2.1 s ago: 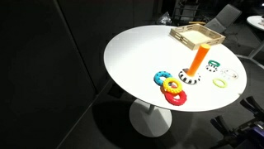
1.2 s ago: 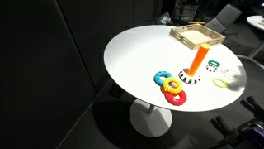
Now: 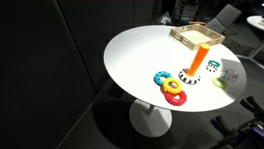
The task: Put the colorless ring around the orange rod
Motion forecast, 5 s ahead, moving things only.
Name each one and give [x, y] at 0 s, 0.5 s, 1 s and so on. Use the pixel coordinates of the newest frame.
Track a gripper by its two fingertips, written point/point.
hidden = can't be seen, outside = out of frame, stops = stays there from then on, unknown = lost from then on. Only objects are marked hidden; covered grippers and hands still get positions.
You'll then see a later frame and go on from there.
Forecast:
gripper: outside outside/[261, 44] [258, 55]/[250, 59] [245, 64]/[238, 69] [236, 67]/[229, 73] [231, 68]/[225, 75] [229, 68]/[224, 73] [228, 69]/[224, 73] [231, 66]/[224, 73] [231, 68]/[225, 74] [230, 71]/[225, 75]

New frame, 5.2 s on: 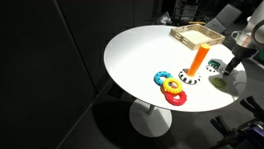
clear plastic ring: [229, 72] [229, 64] [223, 51] [216, 41] [213, 36] [208, 37] [206, 37] [211, 35] [216, 33] [214, 34] [210, 34]
gripper: [229, 72]/[225, 75] [228, 67]/[225, 69] [223, 52]/[220, 54] [212, 39]/[210, 40] [210, 35]/[208, 36] [206, 39]/[204, 39] [203, 42]/[201, 42] [207, 37]/[204, 37] [213, 34]/[211, 34] [212, 36]/[210, 35] [209, 35]/[207, 34]

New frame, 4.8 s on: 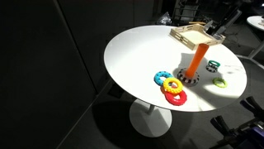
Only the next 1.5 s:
clear plastic ring: [212, 33] [208, 35] [206, 40] [203, 42]
gripper: [211, 35]/[209, 35] [206, 37]/[204, 37] [204, 42]/[202, 43] [202, 45]/[200, 46]

